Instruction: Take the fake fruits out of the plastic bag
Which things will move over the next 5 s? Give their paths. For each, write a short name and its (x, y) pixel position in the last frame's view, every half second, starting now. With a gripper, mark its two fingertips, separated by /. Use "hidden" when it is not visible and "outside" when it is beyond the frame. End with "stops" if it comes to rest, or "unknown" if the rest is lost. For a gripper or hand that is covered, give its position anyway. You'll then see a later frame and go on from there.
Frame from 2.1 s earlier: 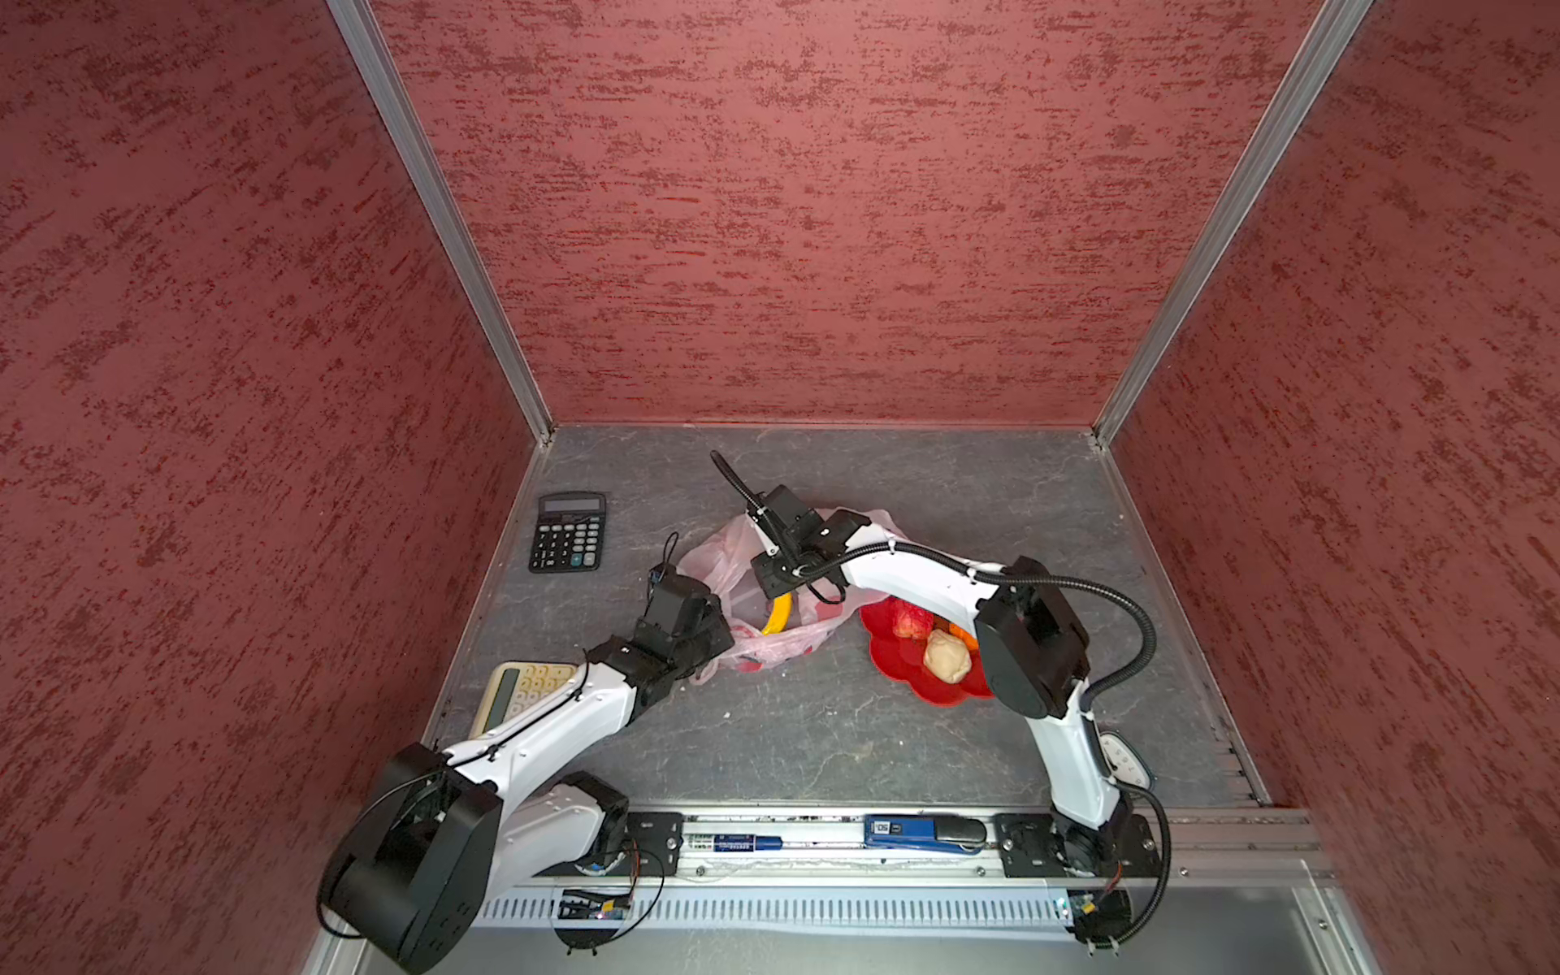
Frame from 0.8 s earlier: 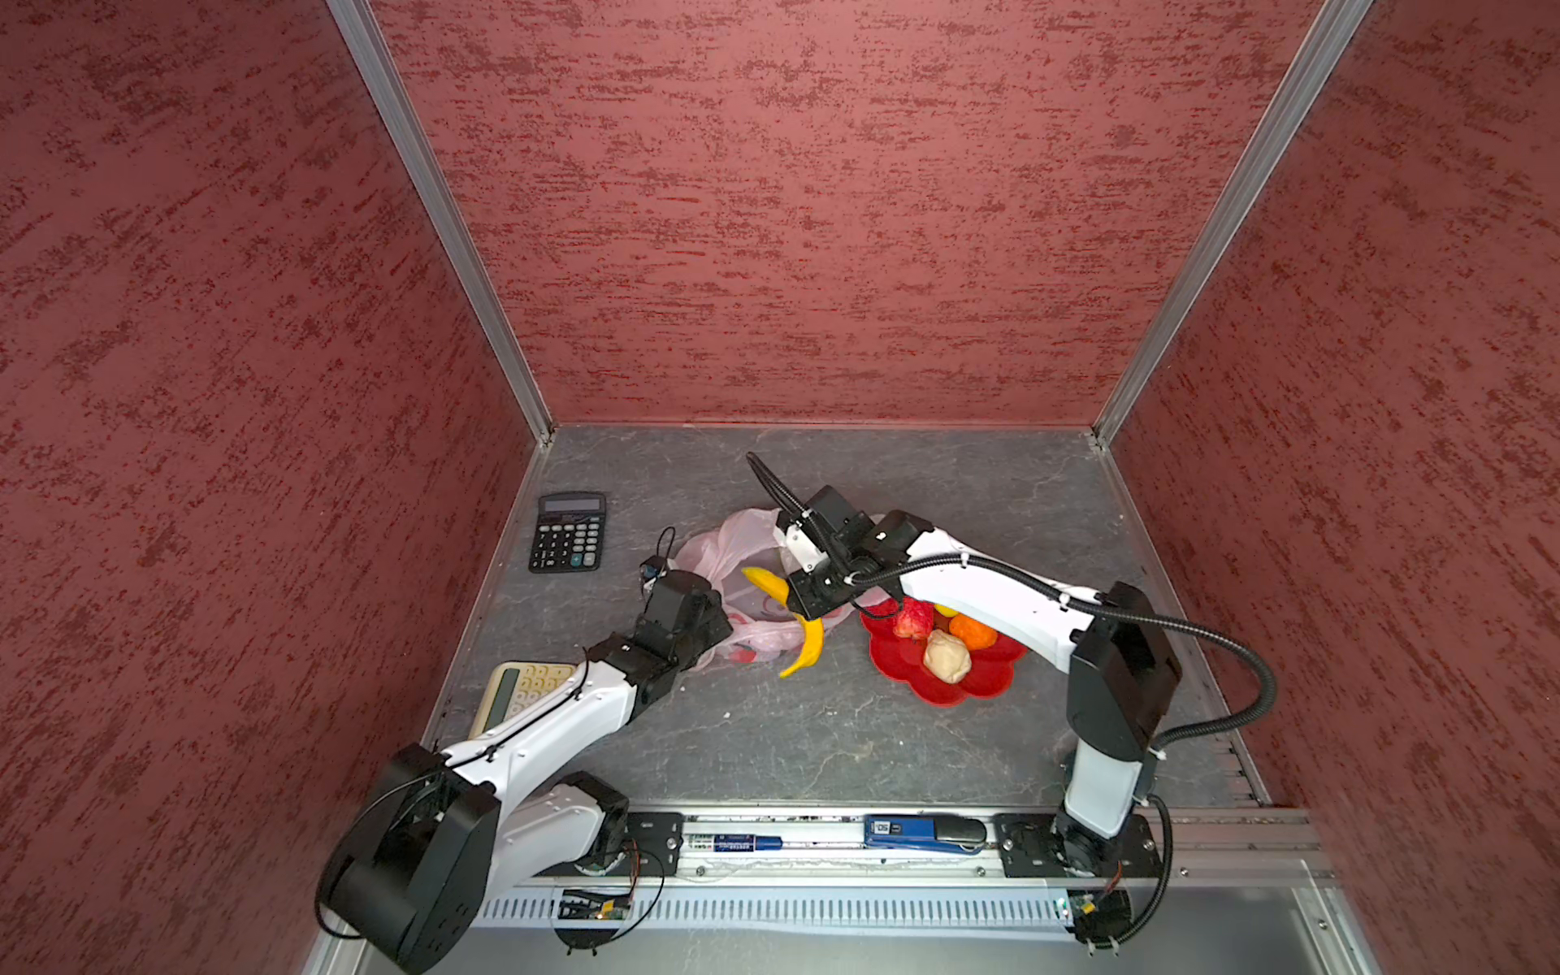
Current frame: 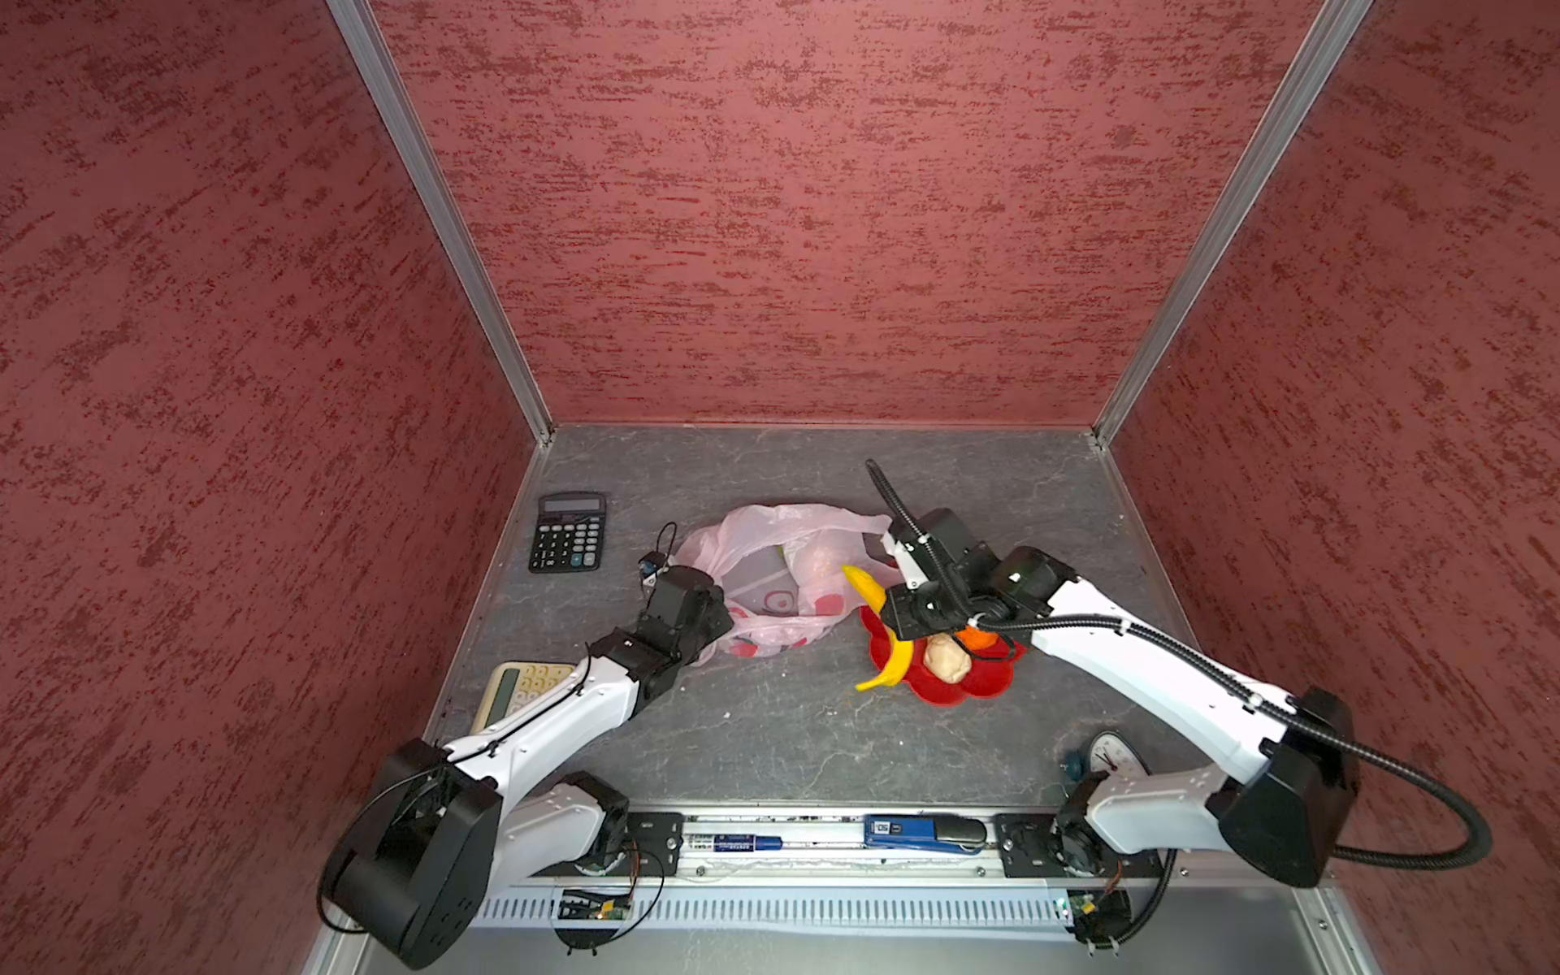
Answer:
yellow banana: (885, 626) (962, 621) (987, 632) (990, 637) stops
robot's right gripper: (885, 616)/(899, 613) (971, 613)/(986, 615) (993, 623)/(1008, 626) (995, 629)/(1010, 633) (996, 631)/(1011, 634) (995, 633)/(1011, 637) (993, 634)/(1012, 638) (992, 633)/(1017, 639) (982, 587)/(1014, 591) (841, 551)/(875, 544) (807, 563)/(845, 555)

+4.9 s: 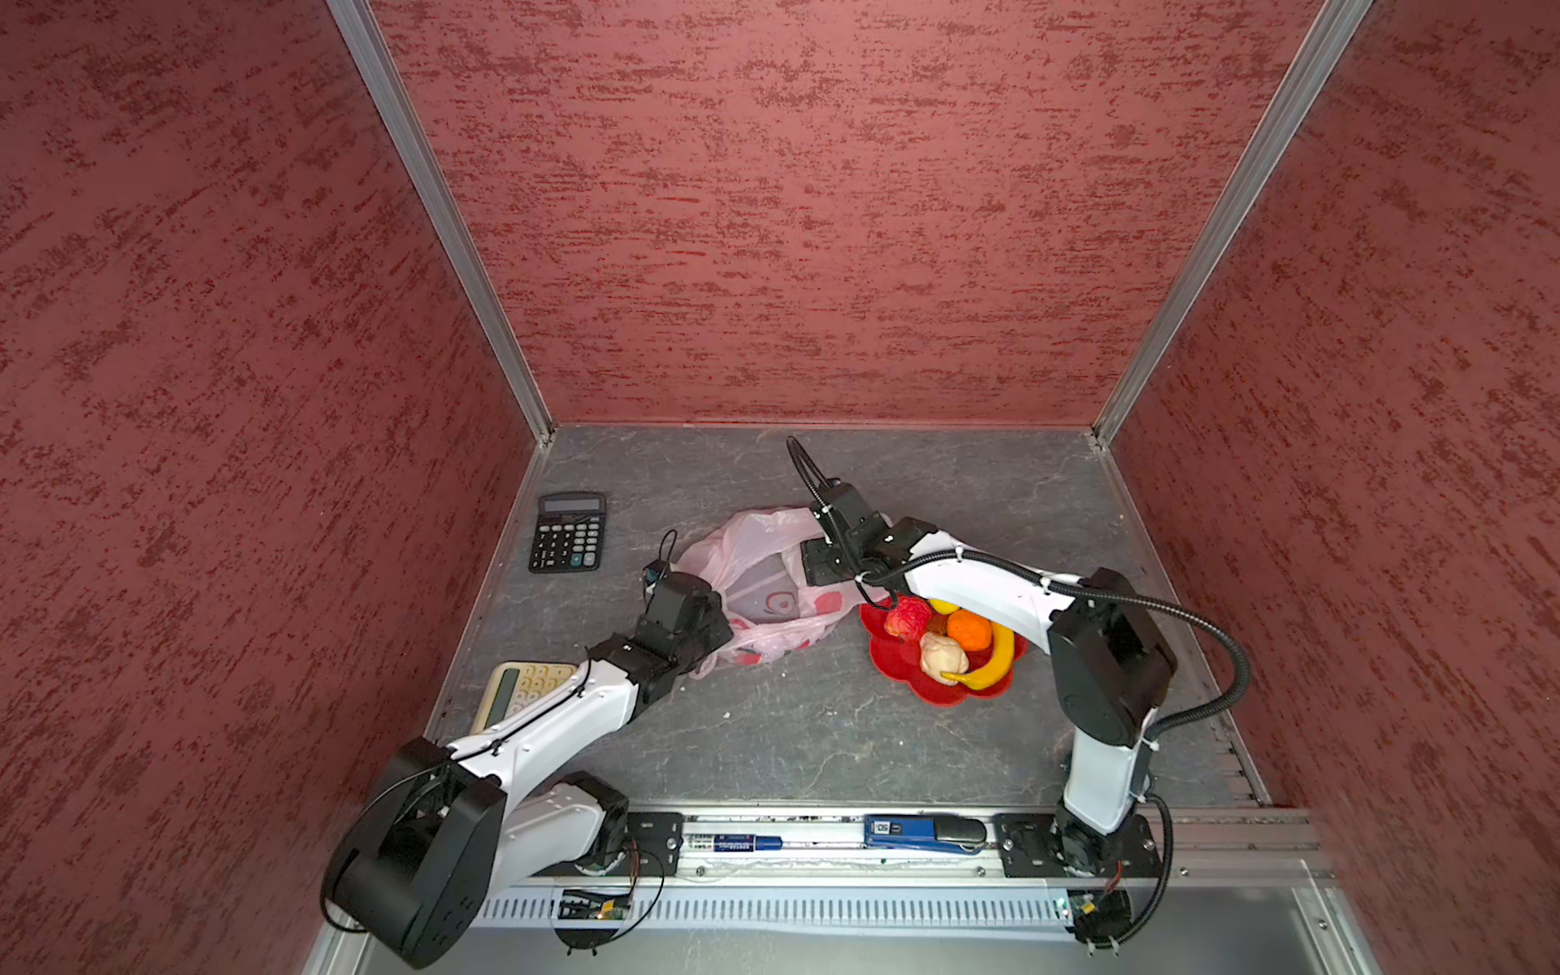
robot's right gripper: (806, 561)/(843, 553) (804, 556)/(844, 552) (812, 533)/(827, 534) (811, 540)/(812, 540) (801, 538)/(802, 538) (804, 543)/(806, 542) (807, 552)/(828, 545) (828, 566)/(858, 558) (783, 569)/(814, 559) (761, 587)/(796, 576) (761, 599)/(797, 587)

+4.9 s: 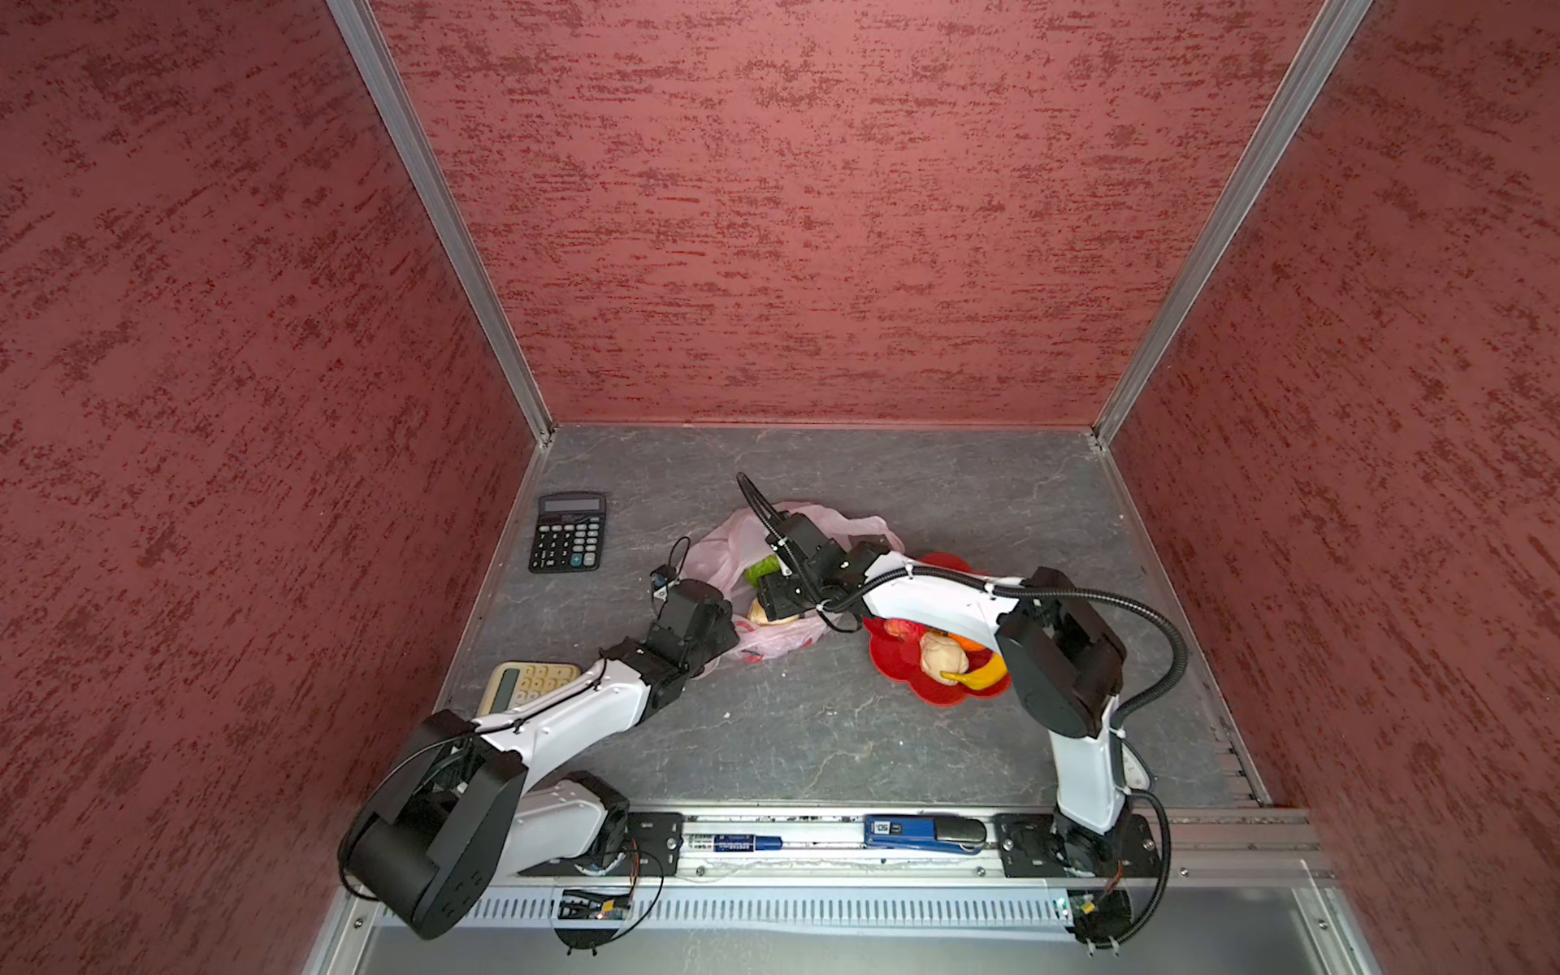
beige oval fruit: (773, 604) (773, 604) (773, 604) (773, 604) (773, 604) (775, 604) (780, 602) (826, 604) (874, 618) (902, 642) (907, 648)
robot's right gripper: (761, 598)/(797, 586) (759, 601)/(795, 591) (754, 605)/(791, 594) (754, 607)/(787, 597) (755, 607)/(787, 598) (756, 598)/(788, 587) (762, 590)/(794, 579) (790, 591)/(824, 579) (866, 606)/(902, 598) (892, 631)/(928, 627) (894, 632)/(931, 629)

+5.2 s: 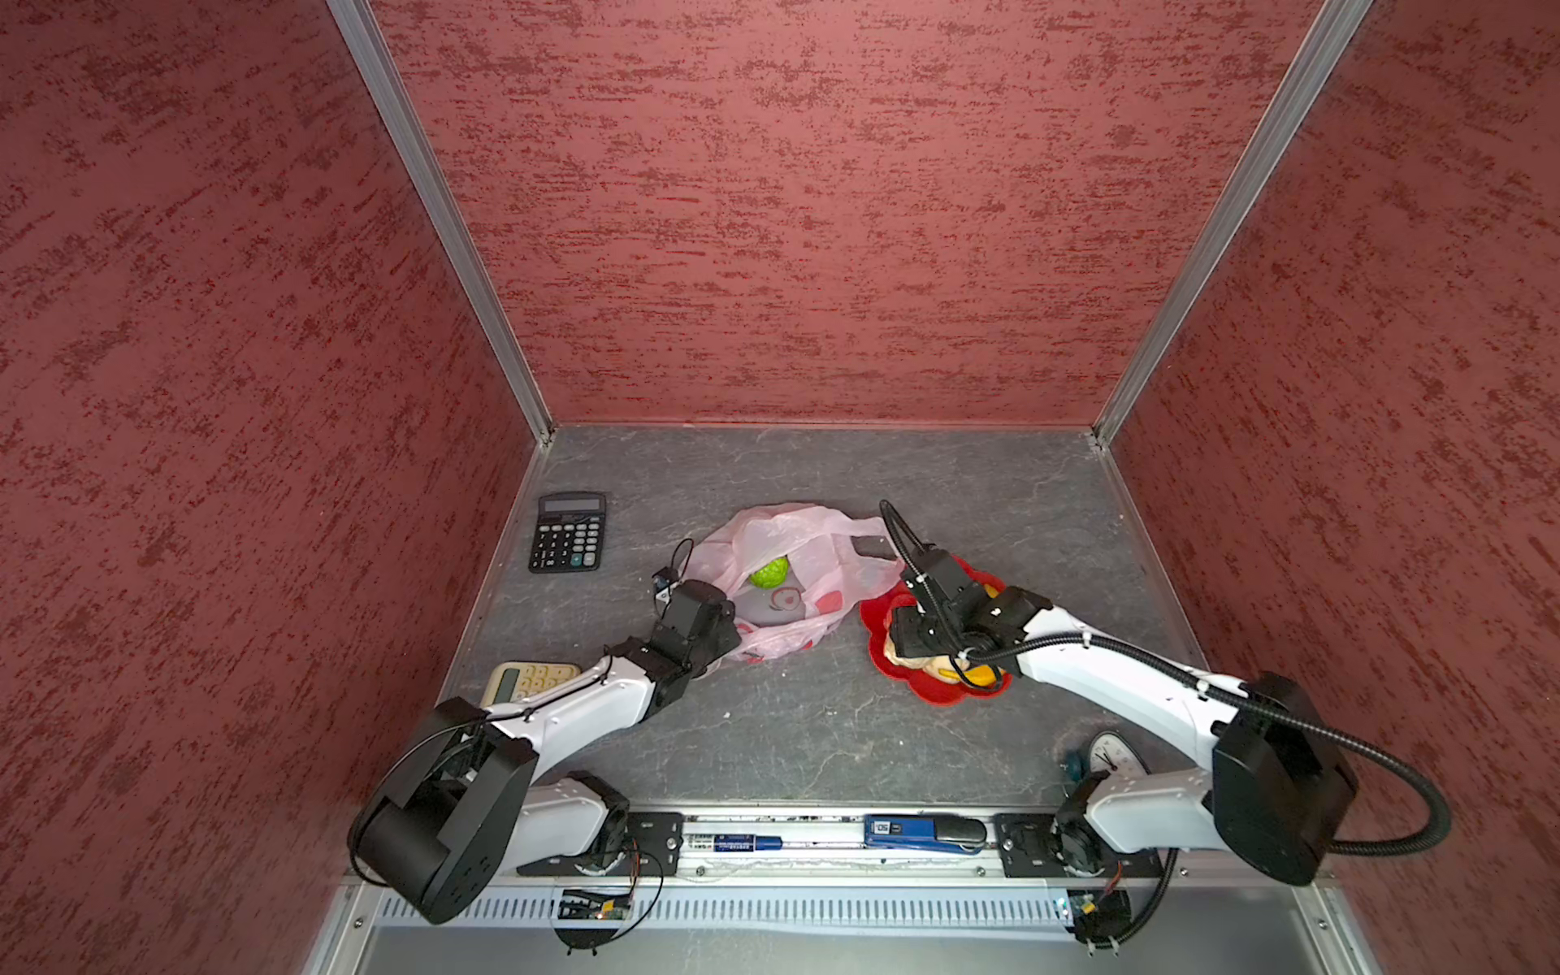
robot's right gripper: (892, 631)/(928, 628) (891, 635)/(927, 632) (890, 636)/(926, 633) (887, 635)/(930, 632) (886, 616)/(929, 612) (849, 582)/(886, 575) (783, 571)/(816, 562) (767, 588)/(802, 580) (751, 570)/(791, 569) stops

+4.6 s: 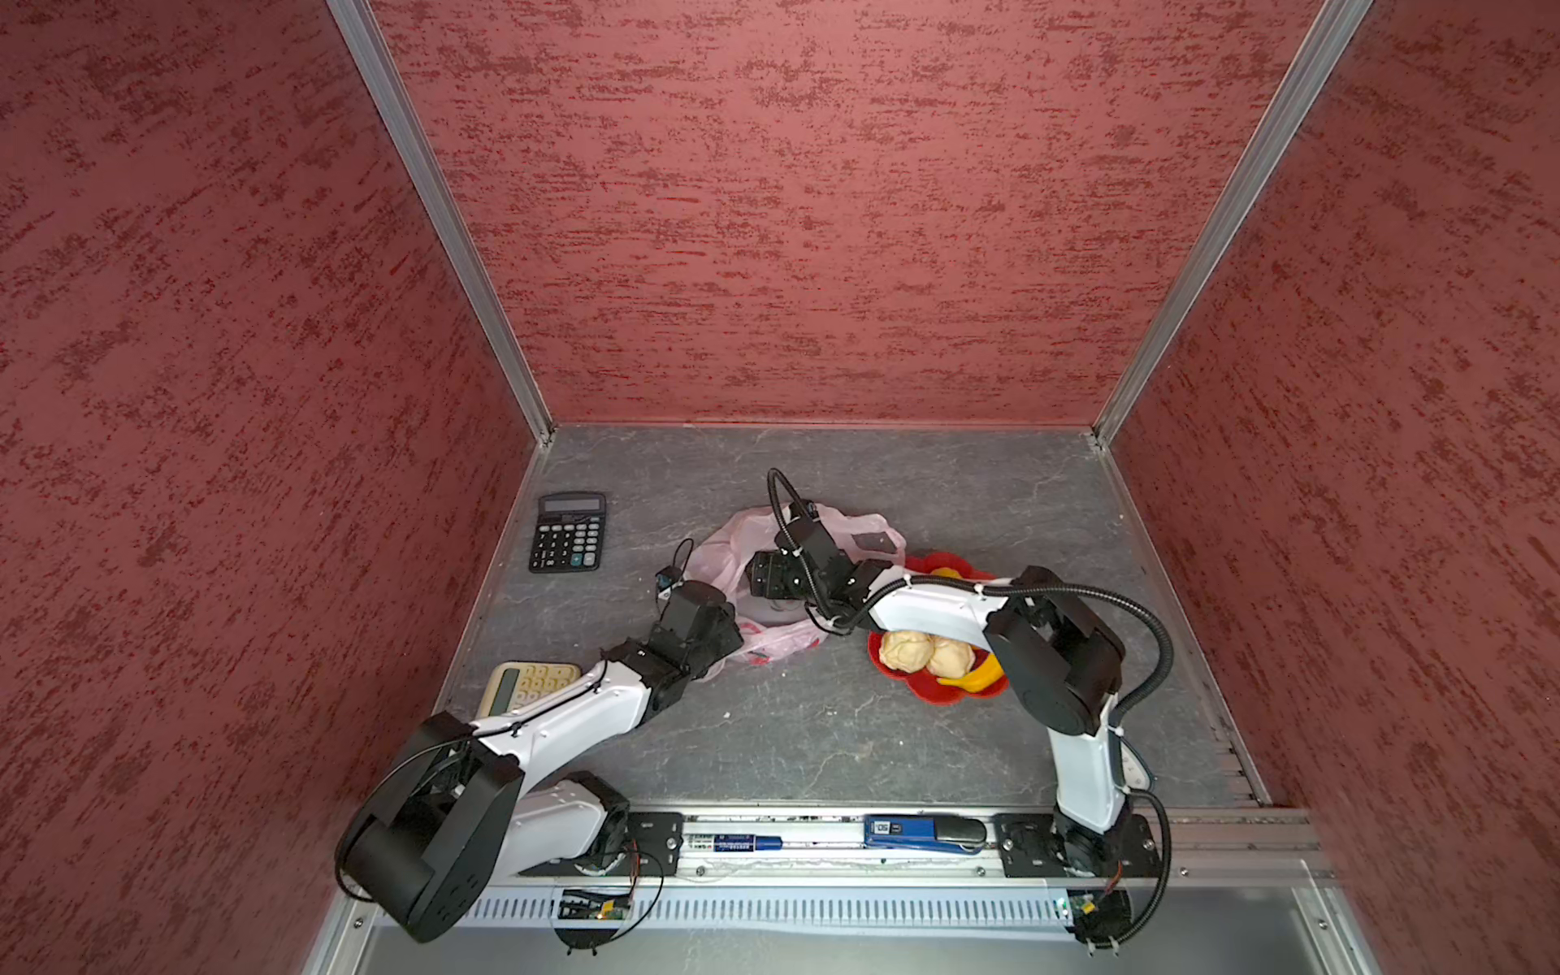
bumpy green fruit: (768, 570) (768, 570) (763, 570) (765, 568) (765, 570) (765, 575) (778, 587) (799, 602) (843, 585) (889, 573) (916, 566)
robot's left gripper: (728, 625)/(729, 625) (729, 625)/(729, 625) (731, 625)/(731, 625) (733, 627)/(733, 626) (730, 626)/(731, 626) (730, 612)/(730, 612) (727, 603)/(728, 602) (725, 588)/(725, 587) stops
robot's right gripper: (750, 566)/(790, 568) (751, 567)/(790, 572) (746, 563)/(785, 568) (747, 556)/(779, 561) (748, 562)/(778, 566) (752, 573)/(782, 573) (762, 587)/(793, 583) (789, 603)/(820, 596) (834, 585)/(868, 579) (891, 565)/(927, 564) (905, 562)/(941, 562)

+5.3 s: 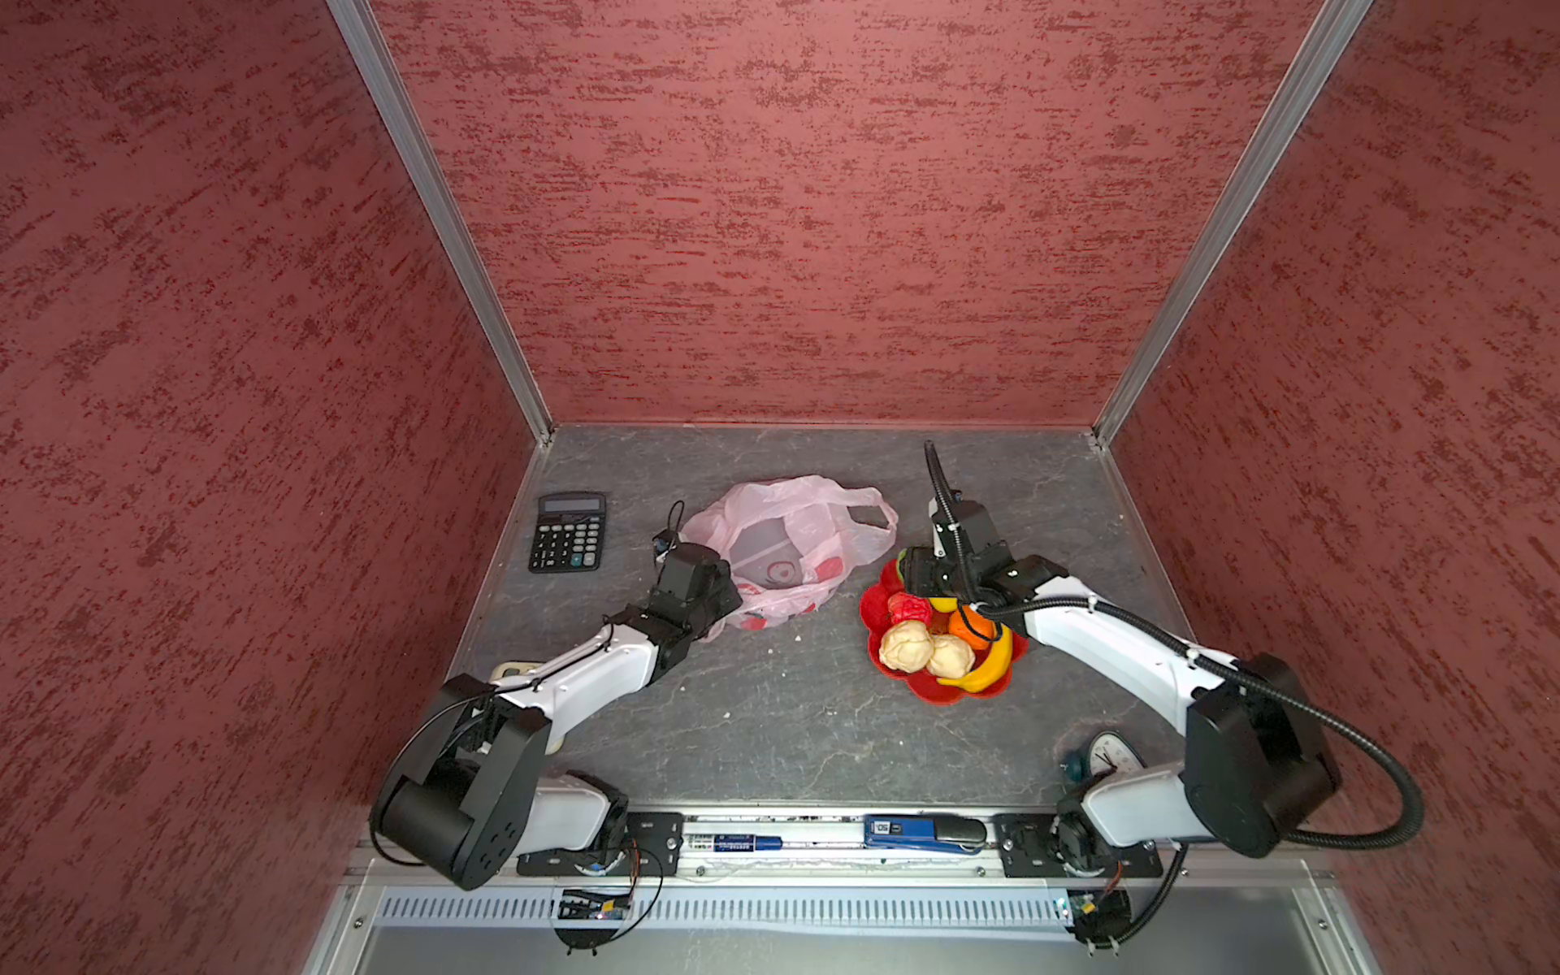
bumpy green fruit: (914, 568) (926, 568) (933, 586) (939, 604) (943, 614) stops
pink plastic bag: (785, 551) (785, 551) (785, 551) (785, 551) (785, 551) (785, 551) (785, 551) (791, 540) (805, 514) (819, 487) (824, 490)
robot's left gripper: (725, 585)/(726, 585) (725, 585)/(726, 585) (726, 585)/(726, 585) (726, 585)/(726, 585) (727, 586)/(727, 586) (727, 586)/(727, 586) (727, 586)/(727, 586) (727, 586)/(727, 586) (739, 559)/(740, 559) (755, 509)/(761, 505) (747, 507)/(769, 494)
robot's right gripper: (903, 565)/(938, 565) (915, 565)/(950, 566) (928, 599)/(963, 601) (930, 611)/(966, 613) (931, 610)/(966, 613) (930, 610)/(968, 614) (927, 610)/(971, 614) (925, 603)/(979, 609) (929, 580)/(983, 586) stops

